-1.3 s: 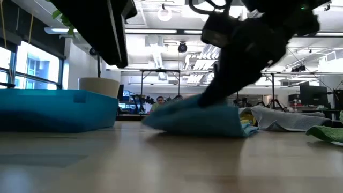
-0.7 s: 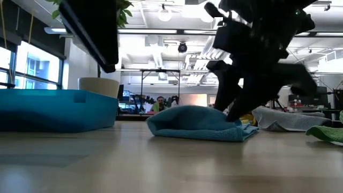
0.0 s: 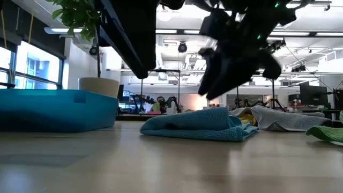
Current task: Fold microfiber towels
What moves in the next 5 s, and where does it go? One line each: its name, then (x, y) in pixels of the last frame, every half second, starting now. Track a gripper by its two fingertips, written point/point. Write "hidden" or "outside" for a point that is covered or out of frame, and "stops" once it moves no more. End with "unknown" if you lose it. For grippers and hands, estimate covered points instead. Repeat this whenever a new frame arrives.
blue microfiber towel: (199, 126) (199, 126) (199, 126) (199, 126) (202, 126) (203, 126) (207, 126) (212, 125) stops
robot's left gripper: (142, 68)/(148, 60) (128, 68)/(132, 61) (123, 68)/(126, 62) (97, 63)/(96, 57) (95, 65)/(94, 61) (84, 64)/(83, 59) (78, 65)/(76, 61) (47, 56)/(42, 52) (87, 57)/(89, 55) (129, 66)/(134, 64) (148, 59)/(154, 54)
robot's right gripper: (207, 100)/(200, 96) (237, 113)/(231, 109) (193, 81)/(189, 80) (208, 123)/(204, 119) (249, 103)/(243, 101) (214, 108)/(204, 104) (218, 132)/(208, 129) (211, 127)/(212, 129) (206, 80)/(204, 83) (240, 80)/(235, 83) (254, 69)/(249, 71)

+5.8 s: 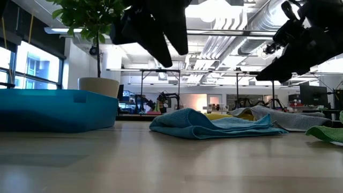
blue microfiber towel: (213, 125) (213, 125) (213, 125) (213, 125) (214, 125) (216, 125) (189, 115) (122, 92) (71, 85) (28, 87) (23, 94)
robot's left gripper: (170, 58)/(183, 46) (169, 74)/(187, 67) (154, 94)/(186, 85) (157, 118)/(188, 109) (166, 133)/(195, 122) (175, 130)/(189, 129) (184, 105)/(185, 105) (106, 55)/(106, 55) (55, 63)/(55, 63) (25, 75)/(26, 75) (17, 69)/(24, 75)
robot's right gripper: (260, 74)/(256, 78) (261, 76)/(257, 79) (264, 82)/(259, 85) (265, 86)/(261, 88) (267, 88)/(262, 90) (267, 88)/(262, 90) (267, 89)/(263, 91) (268, 90)/(264, 92) (269, 91)/(264, 93) stops

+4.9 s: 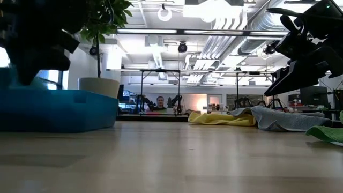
robot's left gripper: (18, 73)/(23, 77) (62, 62)/(72, 61) (152, 7)/outside outside outside outside outside outside outside stops
robot's right gripper: (270, 93)/(265, 95) (271, 94)/(266, 95) (271, 94)/(266, 95) (271, 95)/(266, 96) (274, 96)/(268, 98) (264, 79)/(259, 83) (249, 28)/(245, 38) (250, 22)/(246, 32) (247, 47)/(244, 56) (276, 118)/(277, 119) (249, 129)/(249, 129)

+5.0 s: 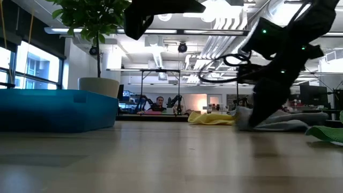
gray microfiber towel: (278, 121) (251, 122) (251, 122) (251, 122) (251, 122) (254, 123) (261, 126) (262, 126) (262, 126) (261, 124) (250, 109)
robot's left gripper: (206, 0)/outside outside outside (196, 37)/(206, 17) (178, 67)/(186, 57) (174, 71)/(177, 66) (180, 82)/(179, 86) (180, 114)/(176, 122) (179, 122)/(174, 128) (172, 128)/(171, 129) (170, 80)/(170, 80)
robot's right gripper: (249, 129)/(249, 129) (184, 120)/(186, 120) (226, 105)/(225, 106) (265, 128)/(263, 126) (267, 128)/(266, 128) (305, 122)/(305, 122) (335, 112)/(335, 112) (321, 112)/(321, 112) (311, 110)/(311, 110) (307, 109)/(307, 109) (295, 79)/(295, 79)

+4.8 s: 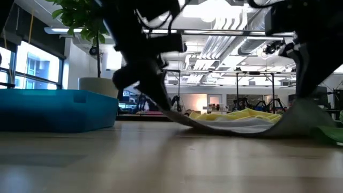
gray microfiber towel: (260, 122) (235, 90) (219, 81) (203, 72) (186, 63) (197, 81) (206, 107) (203, 109) (199, 118) (197, 121) (199, 124)
robot's left gripper: (168, 106)/(168, 106) (169, 31)/(169, 31) outside outside outside (147, 34)/(147, 34) (131, 54)/(131, 54) (140, 71)/(140, 71) (146, 88)/(146, 88) (145, 98)/(145, 98) (144, 98)/(145, 100)
robot's right gripper: (301, 97)/(301, 97) (286, 42)/(286, 42) outside outside (241, 13)/(241, 13) (261, 48)/(261, 48) (322, 87)/(322, 87) (272, 91)/(272, 91) (251, 105)/(251, 105) (244, 107)/(244, 107) (253, 110)/(252, 107)

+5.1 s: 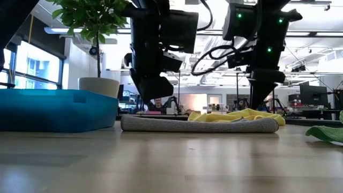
gray microfiber towel: (199, 125) (199, 125) (229, 127) stops
robot's left gripper: (144, 97)/(145, 100) (131, 106)/(130, 110) (112, 106)/(109, 110) (151, 102)/(150, 106) (167, 124)/(167, 125) (165, 138)/(165, 138) (180, 138)/(180, 138) (182, 137)/(182, 137) (182, 136)/(183, 136) stops
robot's right gripper: (253, 109)/(252, 106) (259, 126)/(257, 124) (286, 125)/(281, 123) (291, 107)/(290, 107) (318, 113)/(318, 111) (324, 136)/(326, 137) (300, 125)/(303, 126) (290, 123)/(296, 127) (287, 115)/(297, 118) (308, 127)/(317, 131) (282, 121)/(292, 124)

